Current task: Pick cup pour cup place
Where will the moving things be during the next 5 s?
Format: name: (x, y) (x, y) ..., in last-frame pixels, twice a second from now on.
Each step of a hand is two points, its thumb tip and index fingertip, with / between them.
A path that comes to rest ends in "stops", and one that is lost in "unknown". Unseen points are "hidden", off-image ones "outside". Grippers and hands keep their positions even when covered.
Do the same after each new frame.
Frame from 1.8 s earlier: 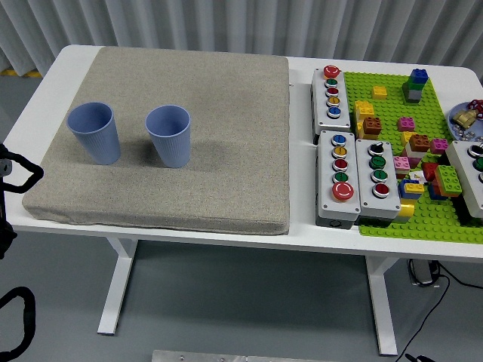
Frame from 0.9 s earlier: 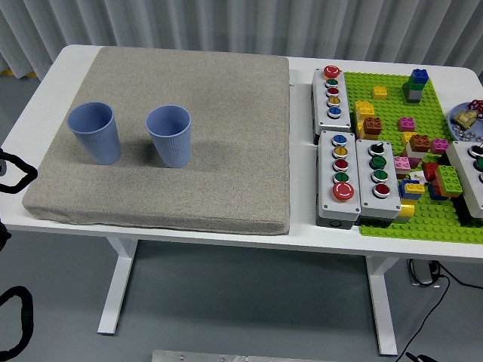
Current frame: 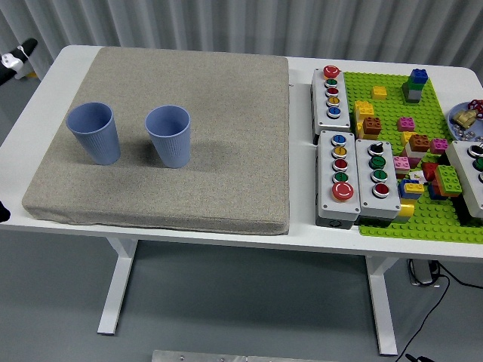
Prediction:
left robot hand: (35, 41)/(0, 15) (49, 92)/(7, 54) (61, 127)/(18, 90) (75, 138)/(35, 104) (90, 141)/(55, 109) (100, 147)/(69, 118) (107, 146)/(75, 117) (110, 142)/(77, 114) (112, 139)/(79, 111) (116, 137)/(83, 111) (118, 136)/(86, 110)

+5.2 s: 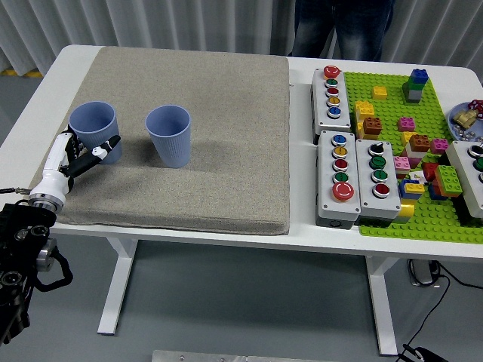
blue ribbed cup: (97, 132) (98, 132) (99, 131) (99, 131) (97, 132) (97, 133) (97, 133) (96, 131) (91, 126) (84, 108) (84, 93)
left robot hand: (119, 137)/(87, 111) (120, 139)/(88, 112) (122, 139)/(90, 112) (123, 138)/(94, 113) (119, 135)/(95, 116) (117, 133)/(97, 117) (115, 129)/(96, 116) (113, 127)/(94, 114) (109, 122)/(89, 108) (105, 108)/(82, 89) (107, 99)/(83, 72)

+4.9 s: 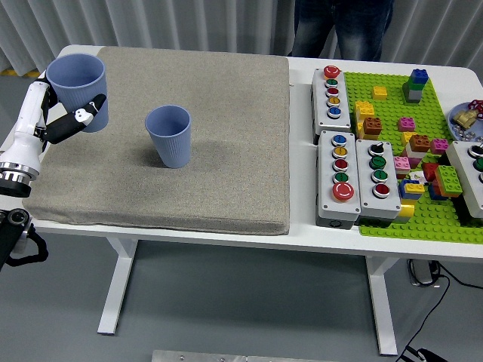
blue ribbed cup: (80, 91) (98, 100) (107, 94) (123, 101) (131, 98) (131, 94) (128, 99) (129, 102) (132, 103) (138, 101) (141, 99)
left robot hand: (104, 96)/(79, 71) (119, 113)/(99, 75) (128, 115)/(108, 66) (140, 127)/(126, 73) (147, 128)/(142, 72) (147, 124)/(146, 67) (142, 128)/(146, 74) (142, 130)/(148, 77) (144, 131)/(152, 79) (150, 129)/(159, 77) (153, 126)/(163, 74)
right robot hand: (404, 360)/(407, 347) (405, 360)/(409, 345) (407, 360)/(411, 344) (407, 360)/(412, 345) (408, 360)/(413, 343) (409, 360)/(415, 341) stops

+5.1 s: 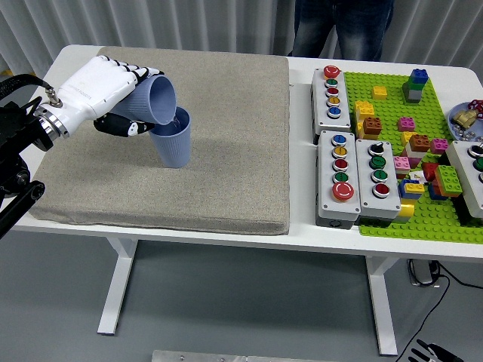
robot's left hand: (143, 98) (137, 97) (135, 93) (136, 94) (136, 92) (136, 95) (135, 92) (135, 92) (138, 93) stops

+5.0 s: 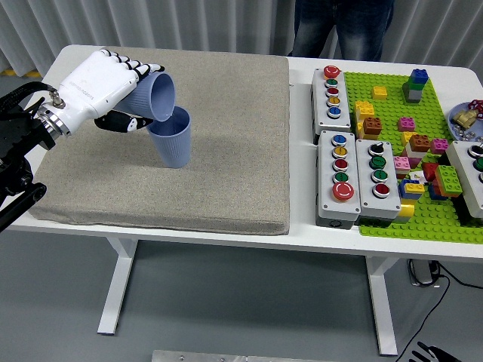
blue ribbed cup: (142, 94) (140, 94) (140, 94) (139, 94) (140, 92) (139, 89) (133, 82) (110, 81) (106, 104) (109, 130) (113, 135)
left robot hand: (153, 120)/(164, 69) (151, 120)/(162, 68) (152, 121)/(162, 69) (151, 120)/(160, 69) (152, 118)/(161, 66) (153, 115)/(159, 62) (151, 108)/(143, 55) (131, 89)/(112, 59) (125, 102)/(103, 84) (130, 127)/(107, 111) (134, 133)/(111, 115)
right robot hand: (410, 360)/(418, 342) (410, 360)/(418, 342) (410, 360)/(418, 342) (410, 360)/(418, 344) (410, 360)/(417, 343) (410, 360)/(417, 343) (409, 360)/(415, 345) (408, 360)/(413, 347) (406, 360)/(411, 346) stops

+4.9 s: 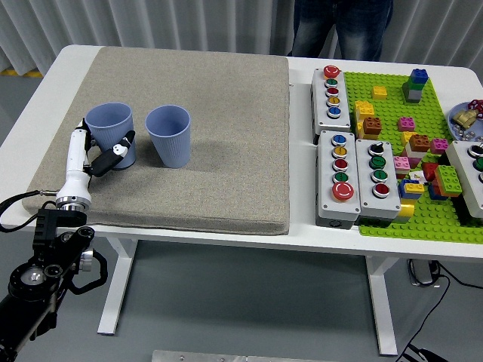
left robot hand: (134, 132)/(111, 115) (137, 136)/(112, 115) (138, 140)/(102, 108) (136, 142)/(99, 109) (128, 145)/(90, 111) (104, 147)/(62, 111) (72, 120)/(30, 80) (27, 50)/(19, 23) outside outside outside

